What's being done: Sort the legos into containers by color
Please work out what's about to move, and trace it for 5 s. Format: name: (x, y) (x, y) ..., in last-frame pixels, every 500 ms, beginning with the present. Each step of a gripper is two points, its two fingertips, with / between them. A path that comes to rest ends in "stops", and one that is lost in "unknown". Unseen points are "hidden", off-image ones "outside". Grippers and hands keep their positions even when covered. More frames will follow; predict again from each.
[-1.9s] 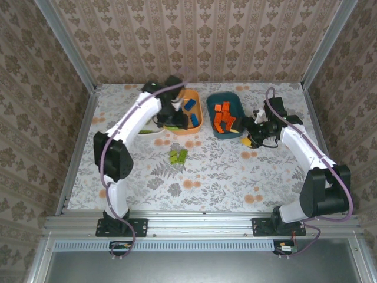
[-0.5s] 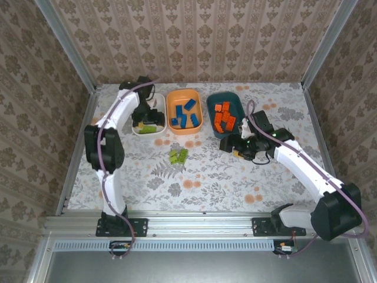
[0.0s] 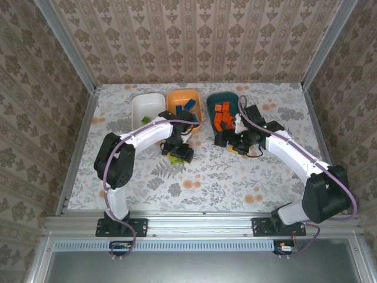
rectangular green lego brick: (183, 156) (183, 156) (183, 157) (170, 139) (158, 121) (152, 116) (153, 120) (155, 121) hidden hidden hidden
robot's left gripper: (172, 157)/(186, 162) (181, 150)/(193, 155) (181, 154)/(190, 158) (183, 154)/(189, 156) (164, 116)/(170, 115) (150, 113)/(155, 112) (150, 118)/(156, 117) (149, 120)/(158, 118) (151, 126)/(167, 126) (165, 155)/(184, 146) (166, 162)/(180, 155)
robot's right gripper: (215, 144)/(228, 149) (217, 145)/(229, 150) (219, 148)/(232, 153) (220, 148)/(232, 153) (220, 147)/(232, 152) (222, 149)/(234, 155) (220, 155)/(232, 155) (216, 155)/(228, 151) (209, 146)/(222, 141) (210, 141)/(223, 139) (216, 145)/(229, 143)

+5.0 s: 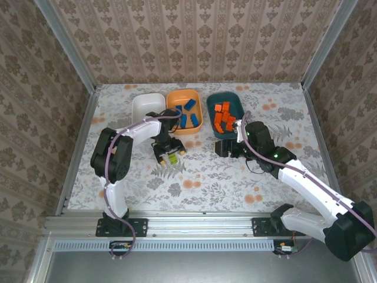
small green lego brick: (171, 155) (171, 155) (168, 156) hidden hidden hidden hidden (142, 113) stops
robot's left gripper: (166, 162)/(180, 155) (166, 161)/(176, 156) (167, 160)/(172, 158) (164, 150)/(170, 148) (152, 117)/(158, 115) (144, 107)/(149, 106) (139, 111)/(144, 109) (140, 115)/(148, 112) (137, 112)/(147, 109) (122, 103)/(133, 100) (110, 122)/(131, 114)
robot's right gripper: (216, 145)/(229, 143) (218, 146)/(231, 145) (219, 147)/(232, 146) (217, 146)/(230, 146) (215, 146)/(228, 146) (213, 146)/(226, 143) (203, 158)/(215, 149) (201, 158)/(214, 149) (200, 158)/(214, 148) (194, 157)/(207, 148) (191, 141)/(205, 137)

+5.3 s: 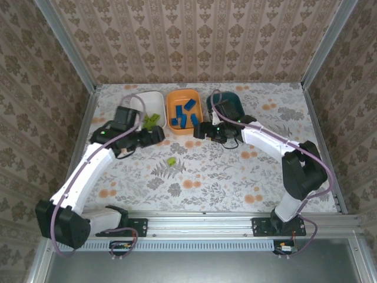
small green lego brick: (171, 162) (171, 162) (171, 162) (171, 162) (177, 155) (187, 143) (183, 112) (169, 88) (153, 93) (137, 98) (140, 101)
robot's left gripper: (140, 142)/(160, 136) (162, 154)/(178, 159) (163, 155)/(173, 162) (166, 158)/(174, 164) (169, 162)/(172, 164) (185, 144)/(188, 144) (187, 115)/(190, 112) (160, 76)/(161, 72) (140, 88)/(141, 84) (138, 100)/(139, 96) (138, 104)/(140, 100)
robot's right gripper: (195, 135)/(209, 138) (197, 136)/(209, 142) (202, 136)/(214, 142) (206, 139)/(218, 145) (207, 139)/(220, 145) (207, 139)/(220, 145) (209, 139)/(221, 146) (208, 139)/(220, 145) (190, 141)/(203, 140) (180, 155)/(193, 144) (180, 158)/(194, 147)

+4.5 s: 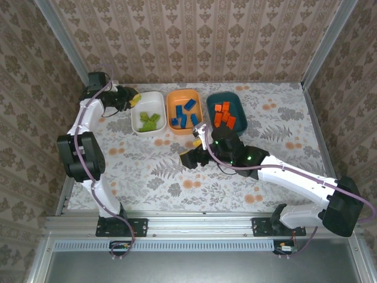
small green lego brick: (137, 98) (140, 101) (143, 104) (146, 106) (149, 109) (149, 111) stops
robot's left gripper: (138, 99)/(139, 96) (138, 104)/(140, 100) (143, 107)/(146, 104) (146, 108)/(149, 106) (148, 111)/(151, 108) (147, 113)/(151, 109) (142, 116)/(154, 108) (131, 104)/(148, 94) (109, 119)/(127, 108) (94, 127)/(117, 120) (93, 136)/(116, 129)
robot's right gripper: (180, 155)/(193, 144) (180, 158)/(194, 147) (183, 158)/(197, 146) (184, 158)/(198, 146) (186, 158)/(201, 147) (189, 160)/(204, 148) (190, 162)/(205, 150) (186, 155)/(199, 145) (197, 121)/(211, 118) (251, 92)/(269, 93) (264, 122)/(282, 126)

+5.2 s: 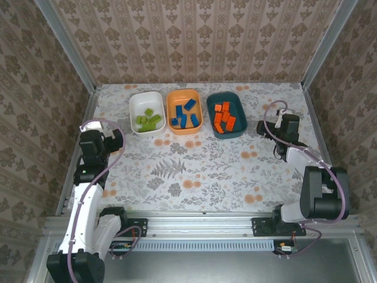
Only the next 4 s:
robot's left gripper: (93, 137)/(116, 130) (96, 141)/(117, 136) (105, 133)/(126, 130) (113, 138)/(133, 137) stops
robot's right gripper: (262, 124)/(280, 127) (259, 122)/(277, 125) (257, 123)/(275, 125) (251, 124)/(270, 125) (250, 129)/(269, 129) stops

